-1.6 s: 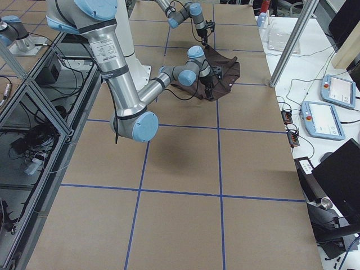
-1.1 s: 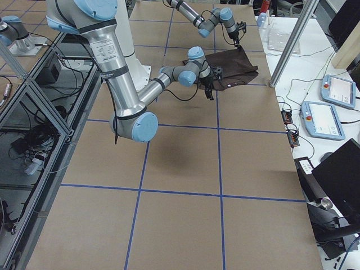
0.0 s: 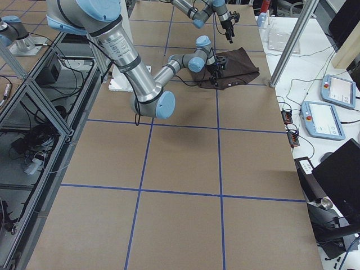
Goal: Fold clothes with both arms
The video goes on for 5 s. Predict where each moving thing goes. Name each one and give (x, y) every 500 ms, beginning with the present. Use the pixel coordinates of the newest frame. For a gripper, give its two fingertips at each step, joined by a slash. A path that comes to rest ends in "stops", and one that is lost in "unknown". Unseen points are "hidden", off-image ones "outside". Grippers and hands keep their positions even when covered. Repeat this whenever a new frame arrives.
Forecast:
dark brown T-shirt: (227, 69) (227, 69) (227, 69) (227, 69) (227, 69) (227, 69) (227, 69) (227, 69) (221, 72) (212, 79) (202, 85)
robot's right gripper: (220, 78)/(217, 86) (216, 82)/(214, 88) (214, 82)/(212, 88) (212, 83)/(210, 88) (211, 83)/(209, 89) (211, 84)/(209, 89) (211, 84)/(210, 89) (211, 87)/(211, 87) (209, 86)/(209, 86) (192, 89)/(192, 90) (177, 94)/(177, 95)

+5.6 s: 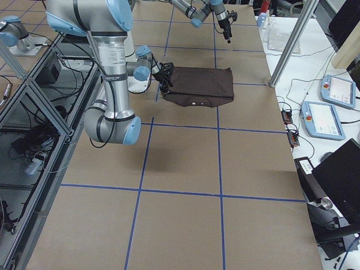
robot's right gripper: (172, 88)/(171, 94) (165, 81)/(165, 89) (162, 85)/(163, 90) (161, 86)/(162, 89) (161, 86)/(162, 89) (161, 87)/(162, 89) (163, 87)/(163, 87) (164, 86)/(164, 87) (159, 92)/(159, 92) (157, 93)/(157, 93) (162, 79)/(161, 87)

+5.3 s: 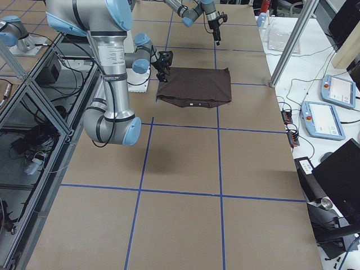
robot's left gripper: (221, 42)/(219, 46) (192, 52)/(192, 54) (172, 63)/(174, 64) (165, 66)/(167, 68) (163, 68)/(165, 69) stops
robot's right gripper: (168, 71)/(166, 82) (174, 69)/(171, 81) (175, 69)/(172, 81) (175, 70)/(172, 82) (175, 70)/(172, 82) (175, 71)/(172, 82) (175, 71)/(172, 83) (176, 72)/(172, 84) (174, 80)/(168, 89) (170, 87)/(164, 94) (167, 90)/(162, 97)

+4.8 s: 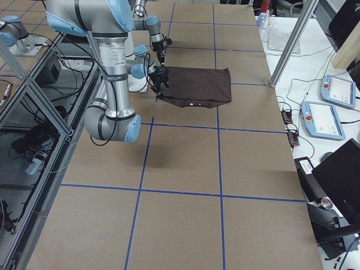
dark brown T-shirt: (195, 86) (195, 86) (195, 86) (195, 86) (195, 86) (193, 85) (185, 81) (179, 78) (182, 80) (186, 81) (186, 81)
robot's left gripper: (163, 69)/(163, 69) (163, 69)/(163, 69) (163, 69)/(163, 69) (163, 69)/(163, 69) (163, 68)/(163, 68) (163, 68)/(163, 68) (159, 55)/(159, 55) (153, 41)/(153, 41) (167, 42)/(167, 43) (184, 48)/(184, 48) (188, 55)/(188, 55)
robot's right gripper: (168, 88)/(163, 95) (166, 91)/(161, 98) (166, 93)/(161, 100) (165, 94)/(160, 100) (165, 95)/(161, 99) (164, 96)/(163, 97) (162, 83)/(162, 83) (155, 71)/(155, 71) (171, 72)/(170, 72) (186, 76)/(185, 76) (195, 85)/(195, 85)

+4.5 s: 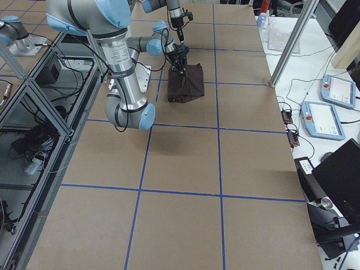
robot's left gripper: (184, 48)/(184, 48) (188, 55)/(188, 55) (190, 59)/(190, 59) (195, 60)/(195, 60) (196, 59)/(197, 61) (201, 52)/(201, 57) (202, 50)/(202, 56) (202, 50)/(202, 56) (202, 50)/(202, 56) (201, 52)/(201, 57) (192, 60)/(191, 66)
robot's right gripper: (186, 76)/(186, 77) (195, 85)/(195, 85) (196, 88)/(196, 89) (196, 89)/(196, 89) (198, 84)/(195, 90) (193, 74)/(189, 83) (187, 80)/(186, 88) (190, 86)/(190, 92) (205, 88)/(206, 94) (219, 84)/(219, 92) (219, 79)/(220, 88)

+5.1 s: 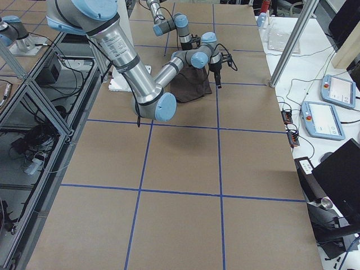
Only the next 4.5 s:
robot's left gripper: (191, 61)/(190, 67) (193, 64)/(192, 71) (208, 60)/(209, 68) (215, 58)/(215, 65) (210, 56)/(210, 62) (205, 60)/(204, 66) (203, 60)/(202, 66) (204, 60)/(203, 66) (208, 55)/(207, 61) (207, 46)/(205, 52)

